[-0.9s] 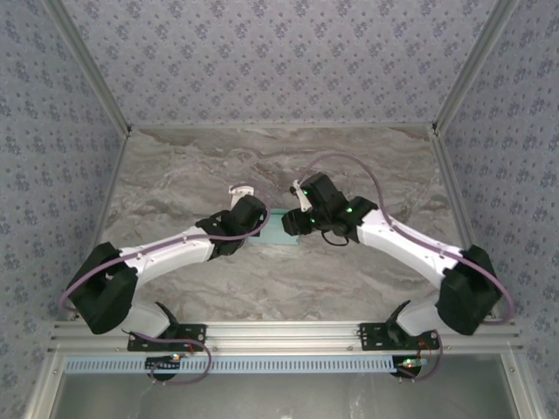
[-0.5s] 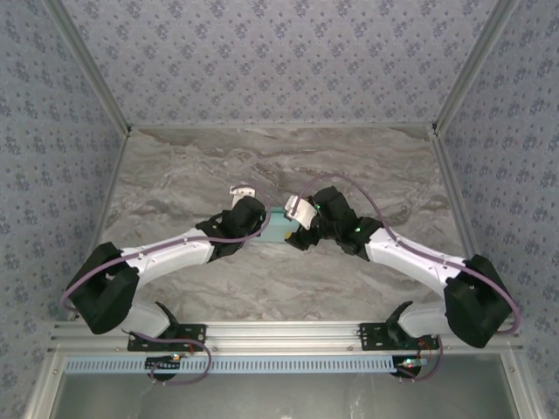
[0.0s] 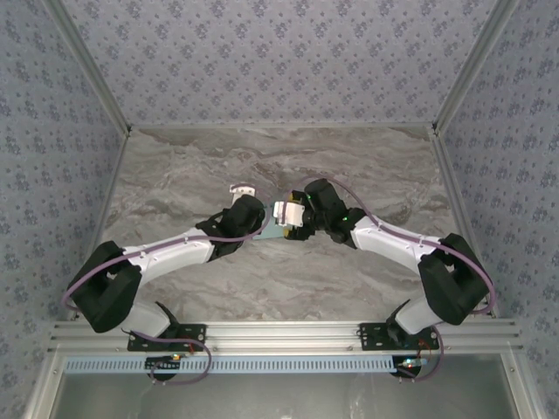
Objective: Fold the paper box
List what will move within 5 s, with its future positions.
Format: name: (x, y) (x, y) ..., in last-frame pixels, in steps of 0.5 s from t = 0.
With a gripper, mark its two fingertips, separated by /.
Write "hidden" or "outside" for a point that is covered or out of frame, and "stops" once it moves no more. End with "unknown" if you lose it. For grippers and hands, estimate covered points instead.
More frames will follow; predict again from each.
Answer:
light teal paper box: (274, 222) (279, 224) (277, 220) (277, 216) (277, 213) (279, 208) (279, 208) (279, 208) (277, 208) (275, 211) (278, 215)
robot's left gripper: (249, 210)/(251, 210) (252, 209)/(254, 209) (249, 210)/(258, 211) (225, 204)/(250, 202) (241, 201)/(261, 195) (248, 198)/(264, 193) (247, 199)/(263, 194) (247, 200)/(263, 195) (245, 200)/(261, 195) (241, 205)/(258, 202) (227, 231)/(253, 230)
robot's right gripper: (285, 227)/(288, 201) (283, 222)/(284, 195) (283, 225)/(285, 204) (279, 215)/(281, 200) (280, 214)/(282, 199) (286, 213)/(291, 195) (284, 216)/(287, 199) (290, 224)/(294, 206) (286, 220)/(287, 202) (288, 222)/(289, 202) (294, 202)/(308, 170)

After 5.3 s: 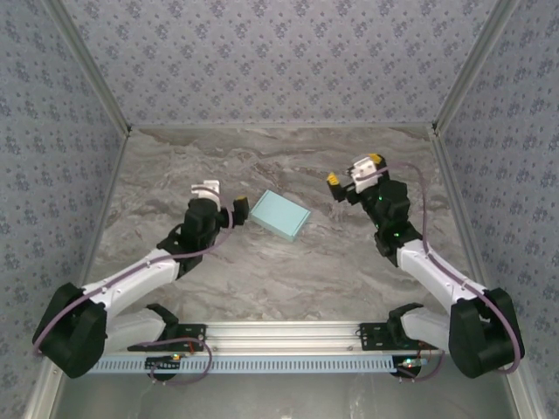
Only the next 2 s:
robot's left gripper: (210, 198)/(241, 198) (173, 191)/(204, 190) (156, 207)/(186, 203) (160, 203)/(190, 201) (160, 203)/(190, 201)
robot's right gripper: (332, 173)/(364, 157) (373, 196)/(405, 197) (377, 194)/(409, 196) (376, 200)/(406, 202) (372, 200)/(401, 201)

